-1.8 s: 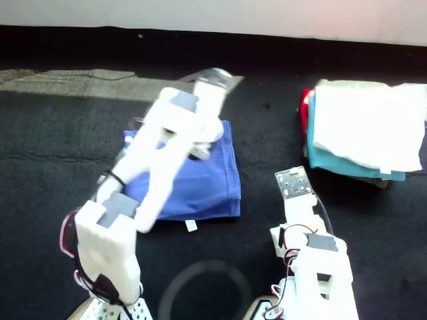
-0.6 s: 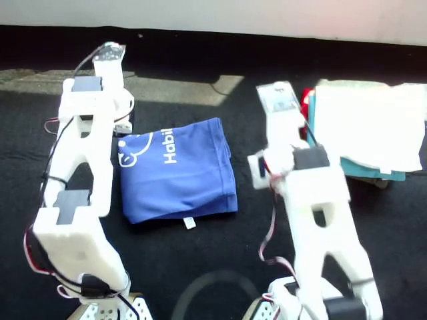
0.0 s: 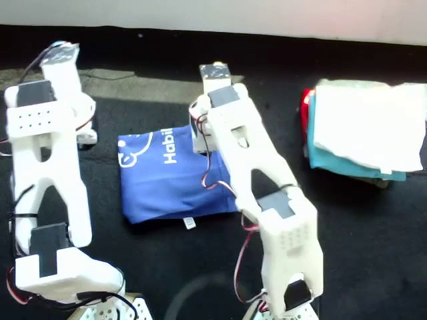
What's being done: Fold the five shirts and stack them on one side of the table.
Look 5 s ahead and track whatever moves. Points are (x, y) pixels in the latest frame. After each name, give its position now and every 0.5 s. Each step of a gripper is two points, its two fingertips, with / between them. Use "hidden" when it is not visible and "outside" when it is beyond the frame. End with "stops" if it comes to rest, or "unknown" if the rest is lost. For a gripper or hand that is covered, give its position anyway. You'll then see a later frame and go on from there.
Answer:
blue folded shirt: (177, 172) (177, 172) (178, 170) (191, 162) (230, 142) (283, 125) (339, 121) (359, 117) (371, 125) (374, 128) (374, 128)
left gripper: (89, 141)/(78, 142) (79, 143)/(69, 145) (70, 145)/(61, 148) (62, 149)/(54, 151) (61, 149)/(53, 151) (62, 150)/(54, 152) (64, 154)/(56, 157) (65, 155)/(56, 157) (65, 155)/(56, 157) (65, 154)/(56, 156) (69, 150)/(60, 153)
right gripper: (225, 138)/(199, 141) (216, 141)/(189, 143) (211, 137)/(199, 139) (222, 127)/(217, 128) (257, 101)/(252, 102) (308, 80)/(302, 81) (376, 81)/(371, 81) (407, 83)/(402, 82) (420, 98)/(415, 97) (426, 103)/(418, 99) (426, 99)/(412, 95)

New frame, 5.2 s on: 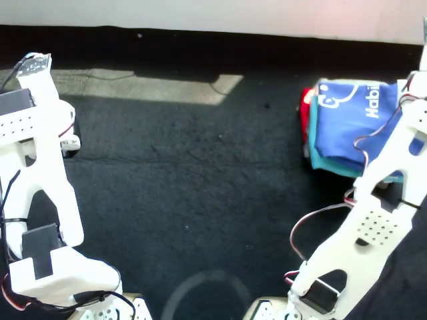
left gripper: (71, 149)/(62, 151) (76, 150)/(67, 152) (87, 168)/(78, 169) (101, 200)/(93, 201) (107, 215)/(100, 216) (113, 220)/(105, 221) (121, 222)/(113, 223) stops
right gripper: (426, 97)/(410, 93) (426, 87)/(412, 82) (413, 105)/(397, 98) (355, 174)/(343, 171) (316, 217)/(308, 216) (310, 224)/(302, 224) stops

